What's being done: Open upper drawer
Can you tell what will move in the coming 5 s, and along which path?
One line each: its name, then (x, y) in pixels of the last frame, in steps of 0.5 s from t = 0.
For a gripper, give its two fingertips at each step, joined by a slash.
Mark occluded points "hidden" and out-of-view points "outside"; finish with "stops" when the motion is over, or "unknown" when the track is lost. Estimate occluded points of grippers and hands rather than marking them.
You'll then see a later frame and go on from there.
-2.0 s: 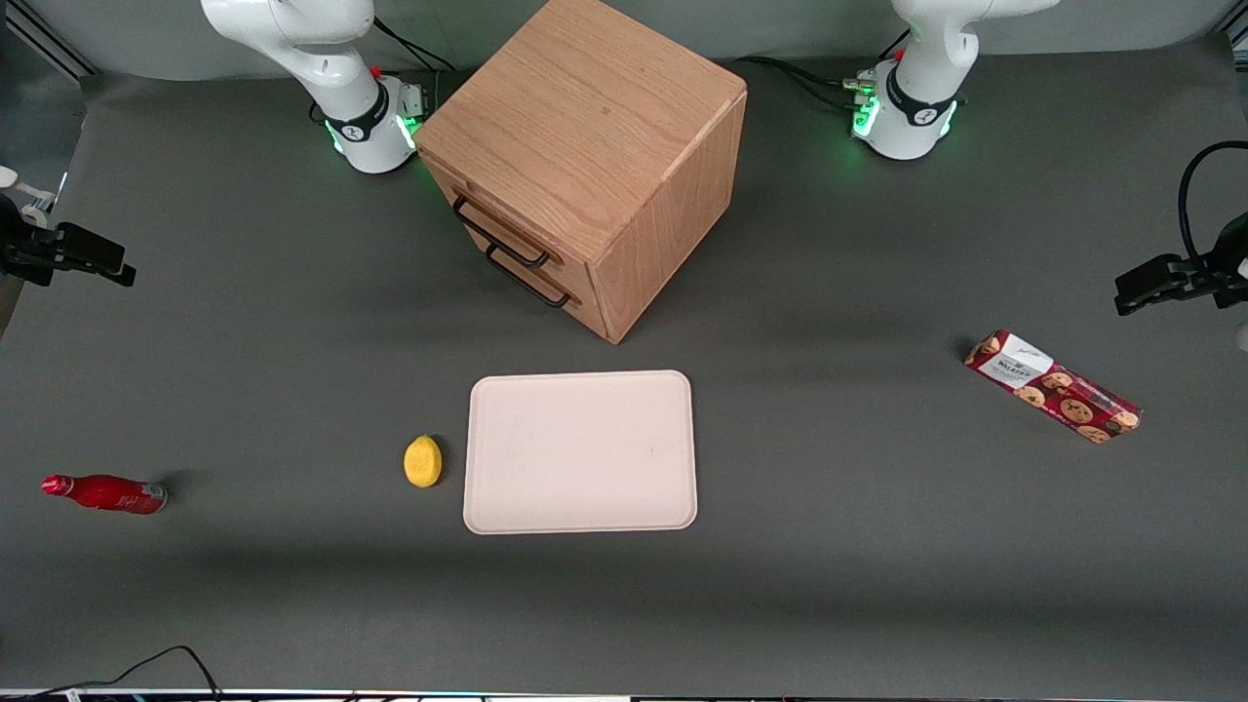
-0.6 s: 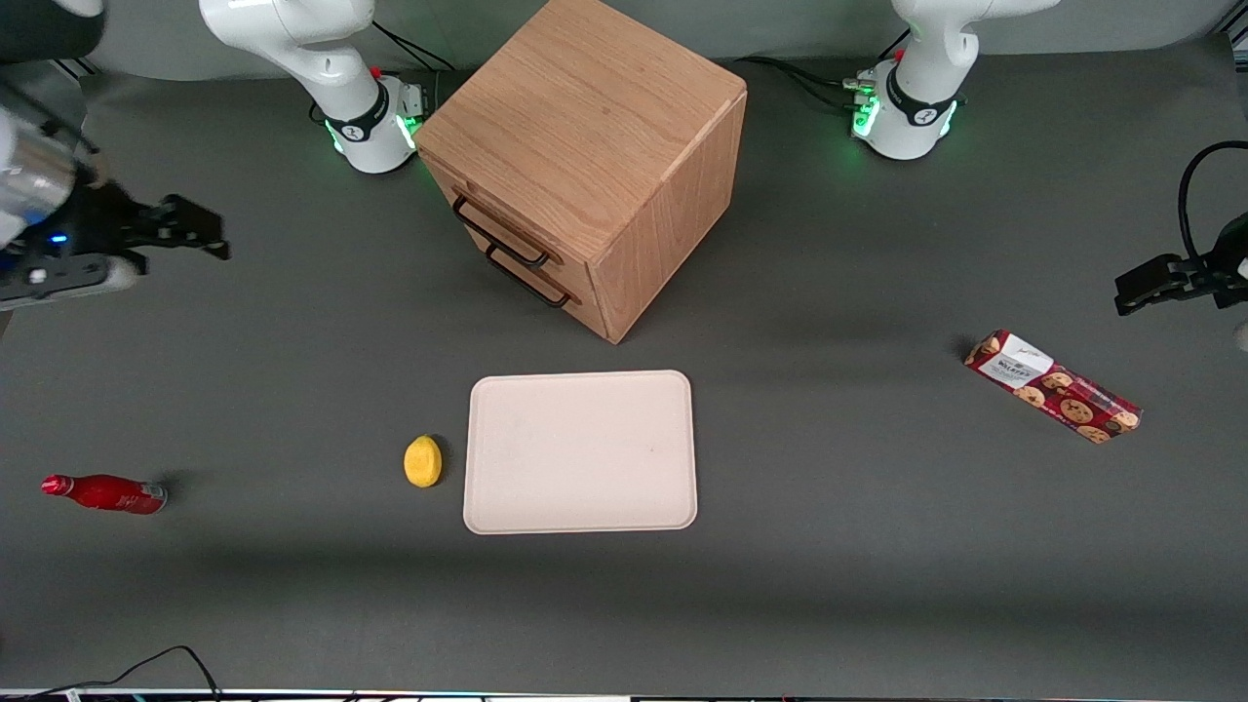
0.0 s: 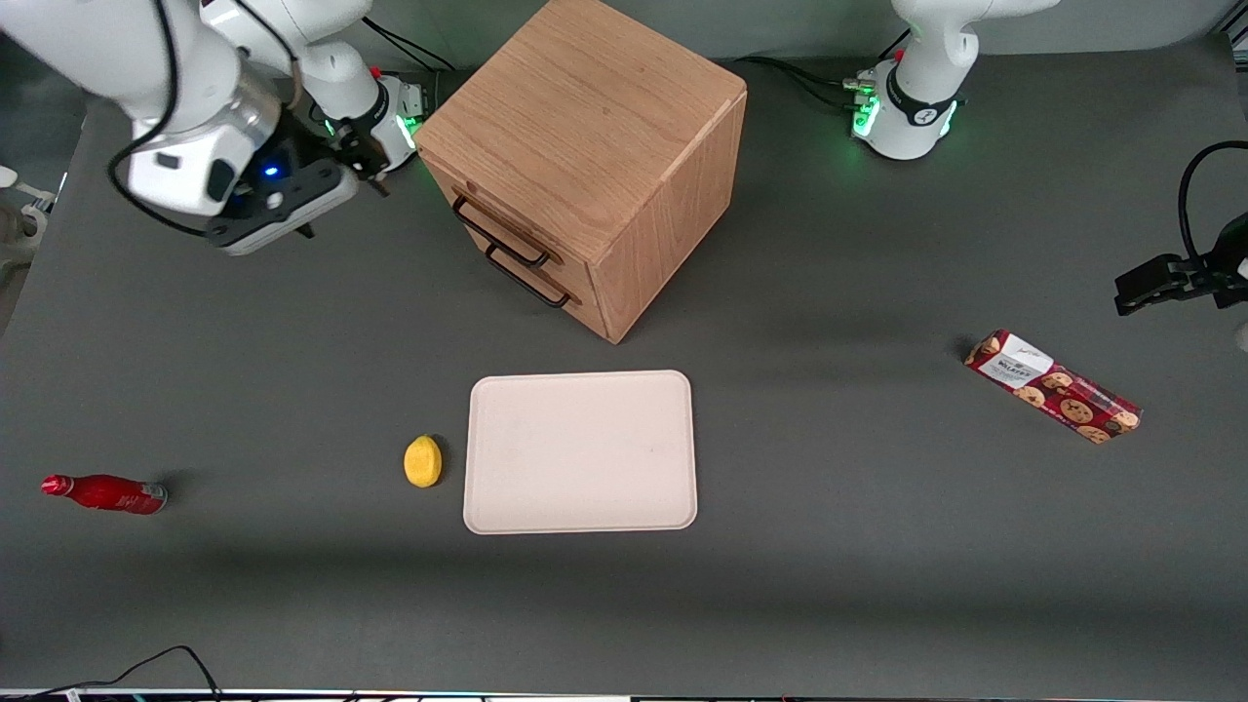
wooden upper drawer: (577, 160) (577, 160) (577, 160) (577, 160) (577, 160) (577, 160) (577, 160) (577, 160) (576, 161) (568, 169) (559, 179)
gripper: (310, 231)/(379, 194) (376, 225)/(440, 182) (394, 252)/(451, 206) (422, 274)/(475, 233) (447, 284)/(495, 244) (457, 280)/(502, 241) (466, 276)/(509, 237) (469, 278)/(511, 240) (466, 277)/(508, 239) (455, 286)/(495, 247) (449, 296)/(488, 255)

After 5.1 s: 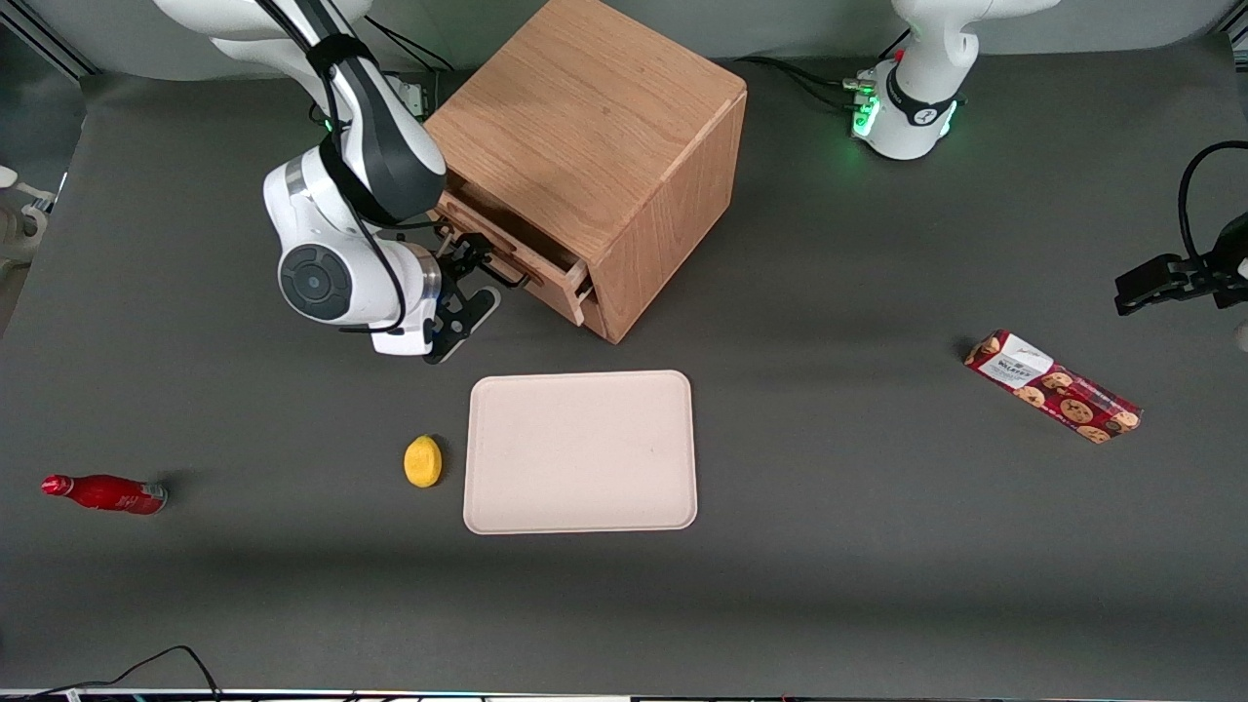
wooden upper drawer: (558, 181) (550, 189) (537, 203) (524, 219) (509, 236) (492, 254) (478, 271) (470, 280) (464, 287) stops
gripper: (446, 298)/(485, 257) (441, 310)/(478, 266) (432, 326)/(465, 279) (419, 344)/(450, 296) (407, 362)/(437, 312) (387, 383)/(416, 331) (370, 402)/(398, 348) (350, 418)/(378, 364) (345, 422)/(374, 367) (296, 386)/(340, 333) (177, 297)/(252, 268)

